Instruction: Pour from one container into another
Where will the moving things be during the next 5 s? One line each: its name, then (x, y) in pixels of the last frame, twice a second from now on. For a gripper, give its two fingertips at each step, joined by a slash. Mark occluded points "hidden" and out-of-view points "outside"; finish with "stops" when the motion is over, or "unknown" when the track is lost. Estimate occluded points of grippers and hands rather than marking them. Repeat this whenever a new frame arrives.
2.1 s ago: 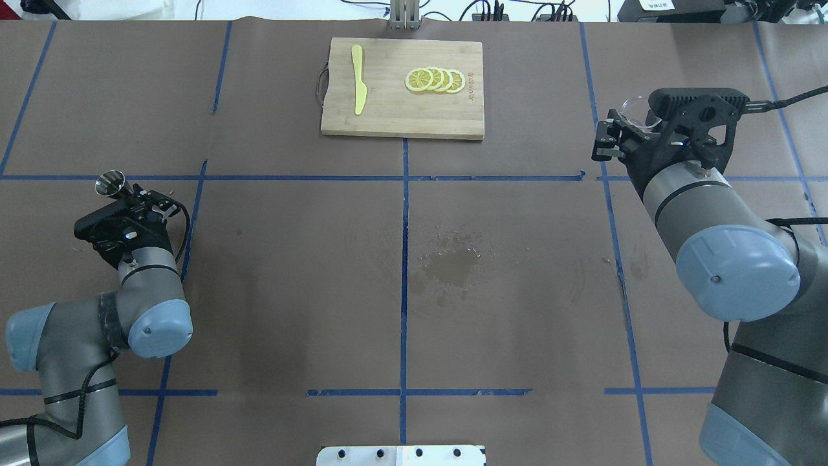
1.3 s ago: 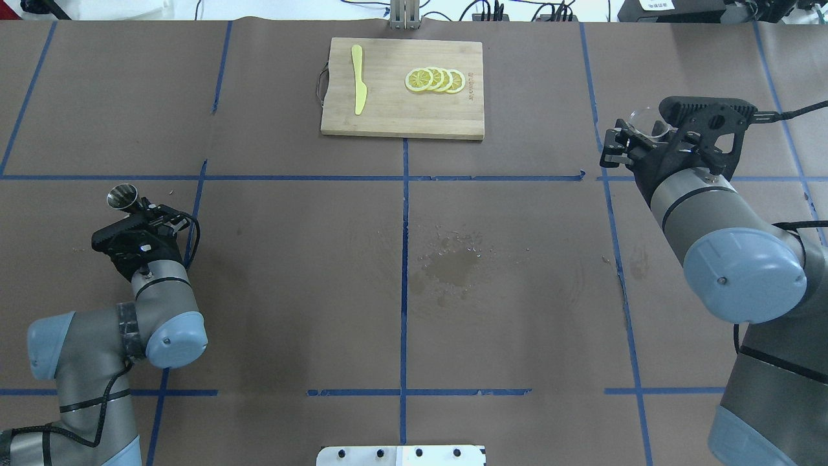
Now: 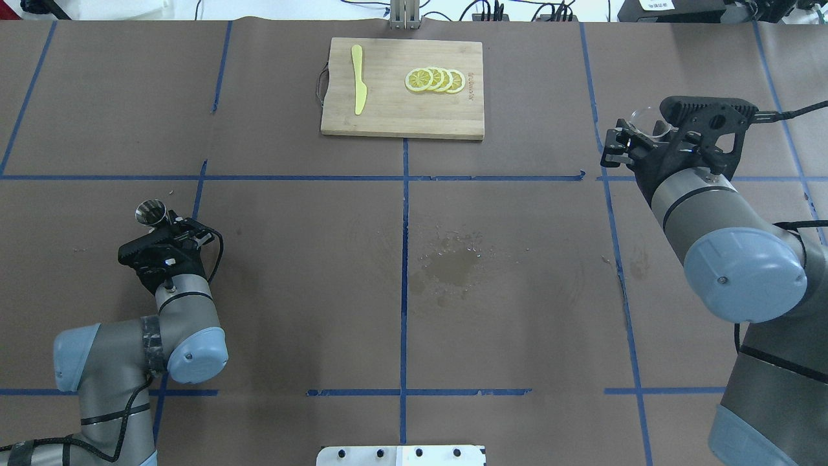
small clear glass cup: (642, 126) (642, 126) (642, 127) (649, 134) (656, 163) (657, 198) (653, 232) (650, 259) (647, 266) (644, 273) (643, 274)
robot's left gripper: (160, 219)/(171, 214) (151, 222)/(176, 212) (146, 233)/(192, 214) (154, 259)/(204, 239) (160, 273)/(213, 253) (163, 278)/(220, 259) (155, 250)/(220, 235) (142, 191)/(214, 181) (122, 158)/(198, 151) (118, 154)/(195, 148) (115, 151)/(192, 144)
robot's right gripper: (619, 126)/(653, 127) (619, 127)/(652, 128) (619, 127)/(653, 128) (628, 133)/(661, 135) (645, 159)/(676, 164) (640, 193)/(668, 200) (640, 220)/(668, 227) (638, 242)/(664, 250) (634, 249)/(659, 256) (629, 255)/(655, 263) (626, 259)/(656, 267)

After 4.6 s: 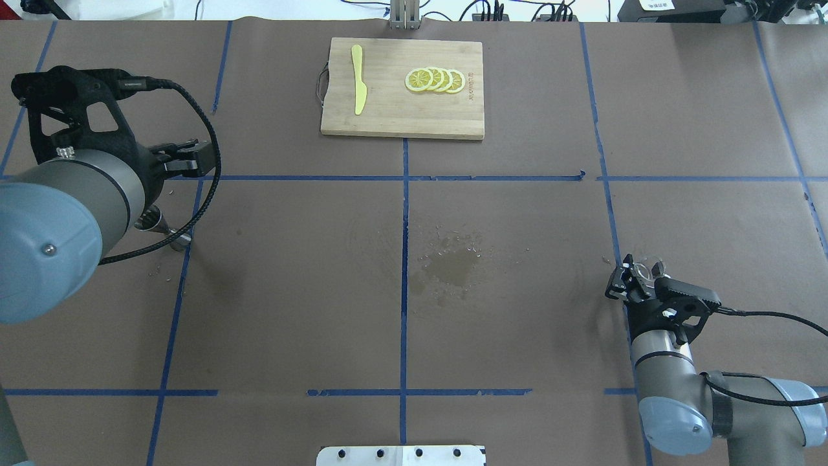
robot's left gripper: (118, 153)/(194, 147) (114, 151)/(191, 144) (114, 150)/(191, 143) (113, 149)/(191, 143) (96, 138)/(176, 141) (52, 97)/(134, 121) outside/(71, 70) outside outside outside outside
robot's right gripper: (629, 257)/(654, 264) (622, 259)/(660, 269) (620, 268)/(670, 278) (627, 295)/(681, 304) (653, 301)/(716, 306) (700, 260)/(766, 257) (775, 202)/outside outside outside outside outside

